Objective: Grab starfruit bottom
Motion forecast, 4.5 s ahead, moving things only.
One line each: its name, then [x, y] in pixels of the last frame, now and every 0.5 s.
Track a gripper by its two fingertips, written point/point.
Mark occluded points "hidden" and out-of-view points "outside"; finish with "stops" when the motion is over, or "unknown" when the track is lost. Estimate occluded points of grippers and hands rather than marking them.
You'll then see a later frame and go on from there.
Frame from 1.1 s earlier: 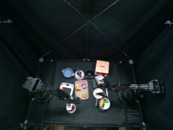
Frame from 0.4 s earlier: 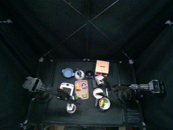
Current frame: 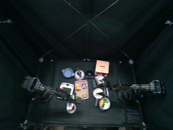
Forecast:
robot's left gripper: [76, 103]/[74, 109] [75, 98]/[73, 104] [78, 94]/[76, 101] [79, 93]/[78, 100] stops

